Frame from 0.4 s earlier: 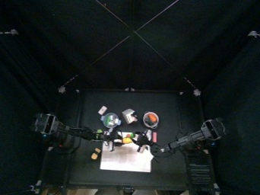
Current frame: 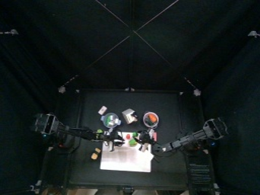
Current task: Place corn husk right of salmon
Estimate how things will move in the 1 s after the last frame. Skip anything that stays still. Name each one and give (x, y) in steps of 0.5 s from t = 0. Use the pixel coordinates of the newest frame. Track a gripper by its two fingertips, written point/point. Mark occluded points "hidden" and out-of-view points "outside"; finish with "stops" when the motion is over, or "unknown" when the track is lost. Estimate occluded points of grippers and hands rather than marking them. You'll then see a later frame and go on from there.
green corn husk: (135, 135) (142, 135) (156, 139)
robot's right gripper: (135, 139)/(139, 133) (142, 140)/(146, 134) (154, 142)/(159, 137)

